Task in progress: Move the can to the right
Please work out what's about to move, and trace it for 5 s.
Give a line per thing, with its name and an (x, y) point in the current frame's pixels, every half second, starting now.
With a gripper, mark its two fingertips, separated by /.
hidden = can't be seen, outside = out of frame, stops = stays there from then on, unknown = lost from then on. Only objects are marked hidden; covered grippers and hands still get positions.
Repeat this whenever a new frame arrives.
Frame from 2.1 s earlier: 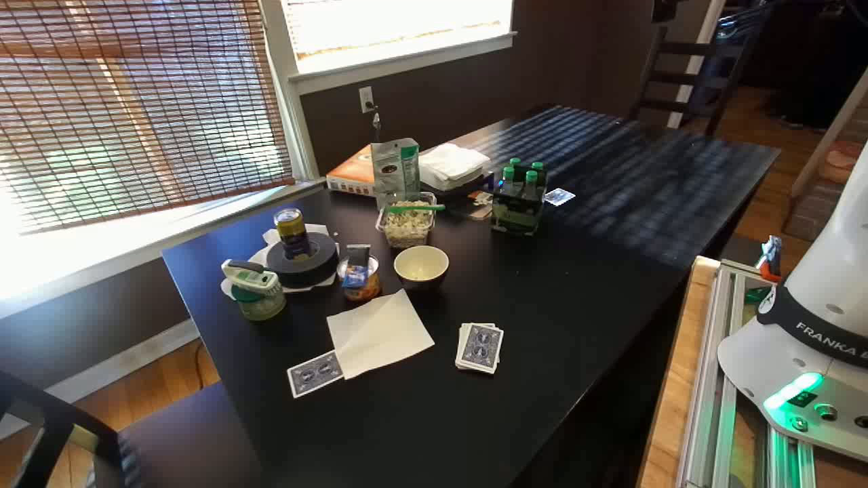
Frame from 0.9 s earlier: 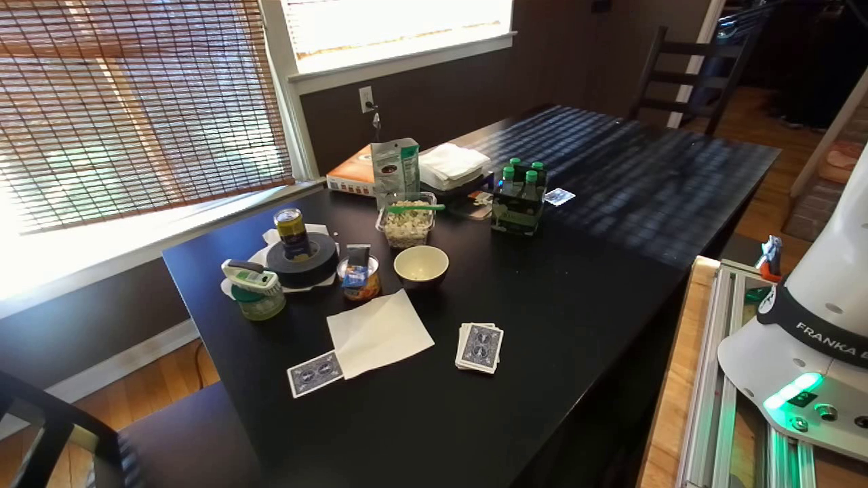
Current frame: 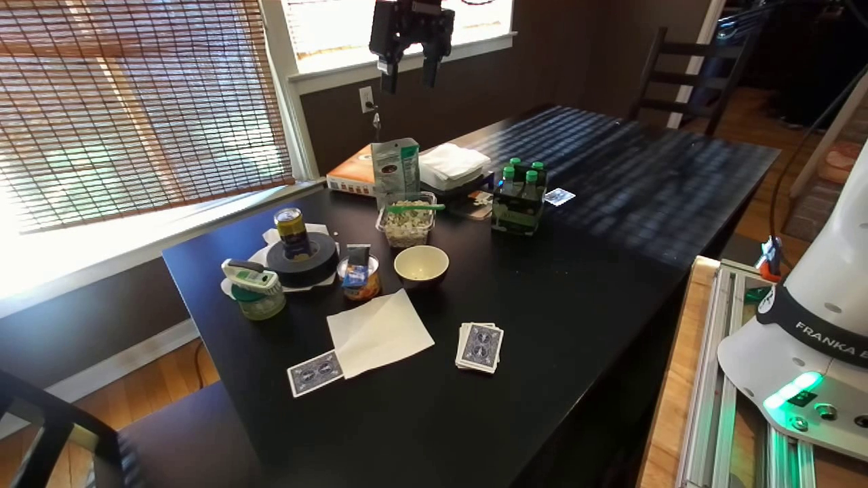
gripper: (427, 86)/(390, 92) (416, 79)/(378, 84) (369, 102)/(334, 114) (324, 143)/(288, 154) (314, 147)/(276, 156) (323, 157)/(288, 169) (320, 189)/(290, 208) (309, 197)/(282, 220) (309, 197)/(281, 220) (302, 203)/(275, 225) (299, 207)/(274, 225)

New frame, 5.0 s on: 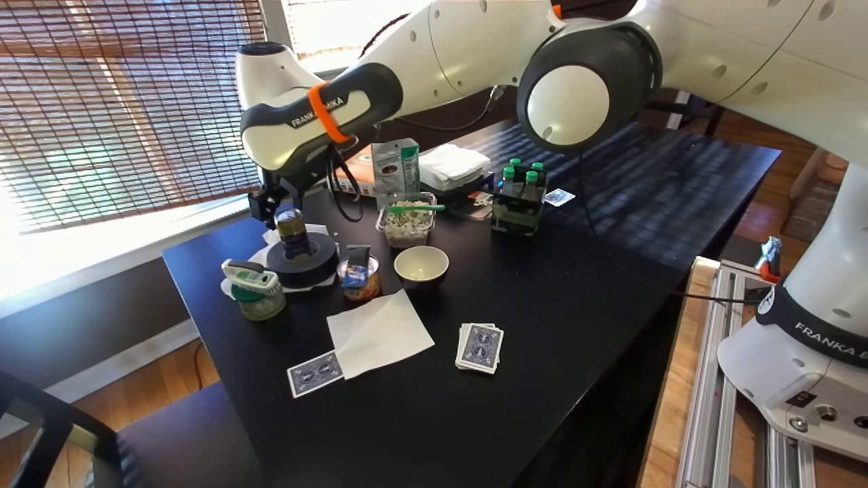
tall yellow and blue can: (294, 243) (294, 241) (287, 229) (279, 204) (288, 185) (308, 185) (315, 186) (341, 170) (376, 168) (406, 173) (420, 178)
gripper: (299, 207)/(274, 225) (296, 211)/(277, 224) (289, 198)/(268, 211) (274, 169)/(250, 181) (299, 147)/(274, 157) (311, 154)/(286, 161) (322, 155)/(297, 162) (347, 139)/(322, 145) (390, 137)/(365, 143) (422, 144)/(398, 146) (429, 150)/(405, 152)

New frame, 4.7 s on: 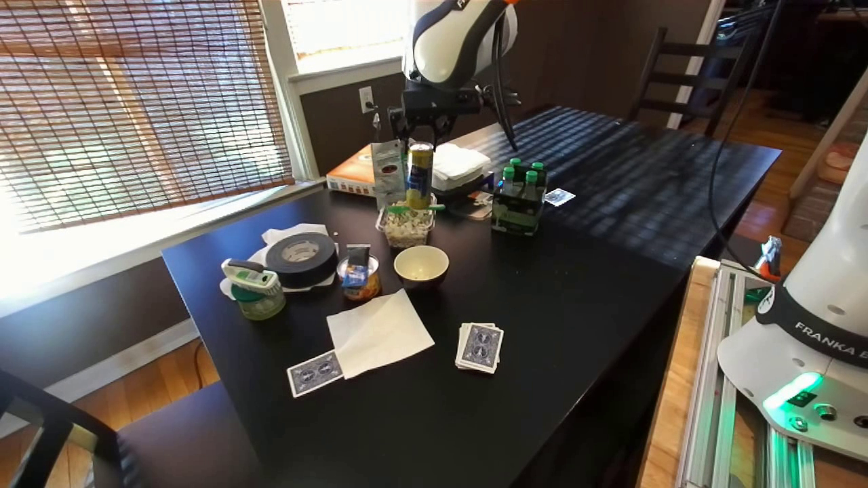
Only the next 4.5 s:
tall yellow and blue can: (419, 176) (420, 179) (436, 177) (453, 174) (465, 177) (466, 192) (472, 200) (476, 203) stops
gripper: (432, 149)/(407, 151) (432, 151)/(407, 153) (457, 126)/(433, 127) (480, 132)/(457, 134) (479, 152)/(456, 152) (479, 168)/(456, 168) (486, 175)/(463, 176) stops

